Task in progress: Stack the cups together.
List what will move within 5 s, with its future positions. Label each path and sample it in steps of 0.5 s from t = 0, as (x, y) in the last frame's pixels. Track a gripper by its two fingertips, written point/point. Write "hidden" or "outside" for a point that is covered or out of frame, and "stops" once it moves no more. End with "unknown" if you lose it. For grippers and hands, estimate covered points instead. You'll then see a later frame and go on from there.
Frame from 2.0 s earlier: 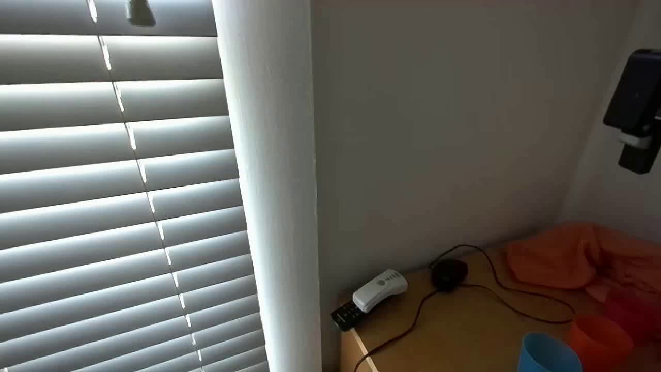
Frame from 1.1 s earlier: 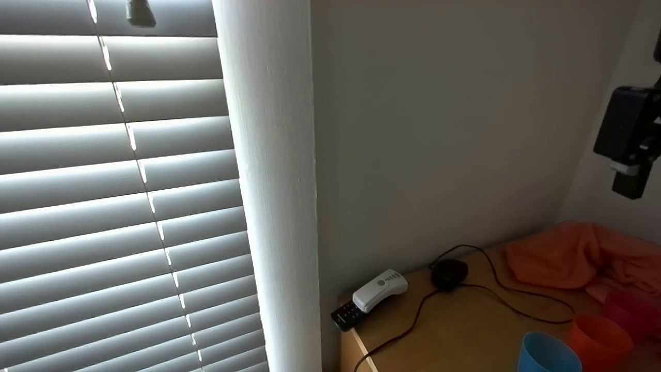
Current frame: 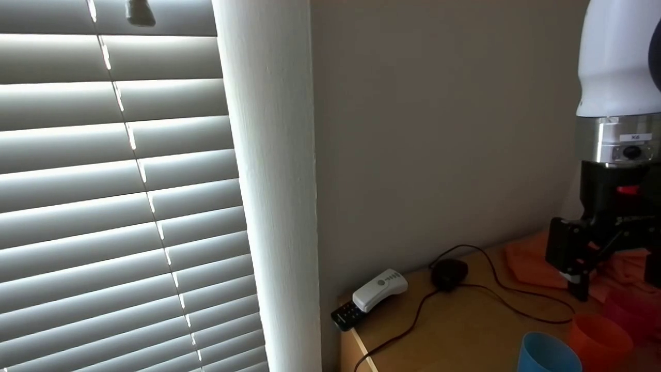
blue plastic cup: (546, 368) (546, 368) (546, 368) (546, 368) (546, 368) (546, 368) (546, 368) (548, 363) (554, 339) (581, 302) (624, 296)
robot gripper: (579, 300)/(660, 306) (574, 298)/(652, 303) (542, 312)/(609, 305) (533, 324)/(598, 319) (520, 332)/(581, 330) (508, 341)/(561, 342) (505, 355)/(547, 358) (522, 351)/(534, 347) (530, 326)/(537, 324) (557, 289)/(563, 287) (598, 282)/(605, 279)

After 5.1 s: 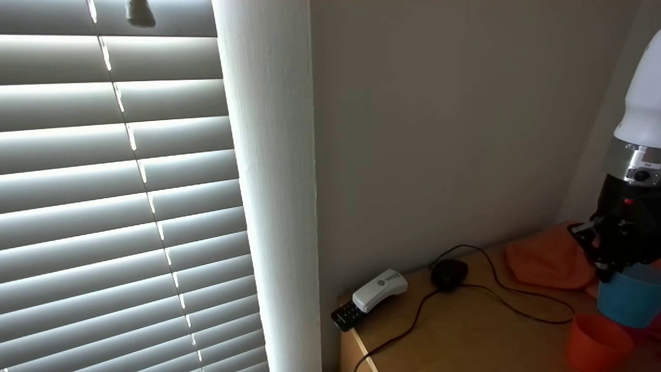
blue plastic cup: (630, 296) (636, 319) (615, 313) (608, 315) (600, 332) (598, 338) stops
robot gripper: (603, 281)/(610, 278) (606, 304)/(613, 300) (587, 301)/(594, 298) (580, 304)/(587, 301) (569, 306)/(596, 306) (586, 302)/(623, 305) (614, 296)/(654, 301) (633, 309)/(660, 316) (637, 312)/(660, 322) (635, 312)/(660, 323) (649, 318)/(660, 322)

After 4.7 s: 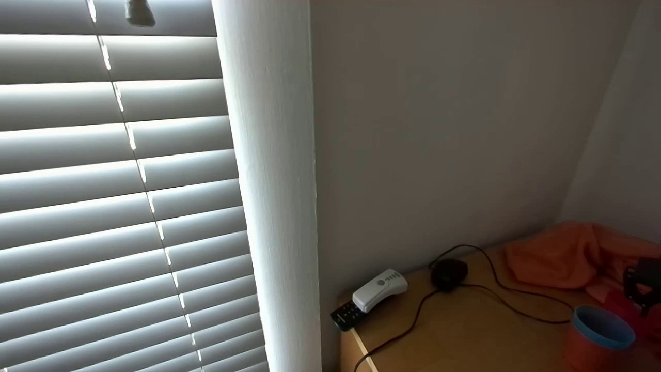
pink plastic cup: (628, 315) (627, 314) (618, 305) (616, 295) (615, 285) (618, 282) (626, 295) (625, 304) (617, 305) (612, 306) (608, 314)
robot gripper: (642, 315)/(660, 321) (654, 319)/(660, 322) (647, 313)/(653, 315) (647, 301)/(653, 303) (647, 289)/(654, 291) (652, 285)/(656, 287) (660, 298)/(660, 300) (659, 307)/(660, 309) (652, 307)/(658, 309) (646, 307)/(653, 309) (632, 288)/(656, 295)

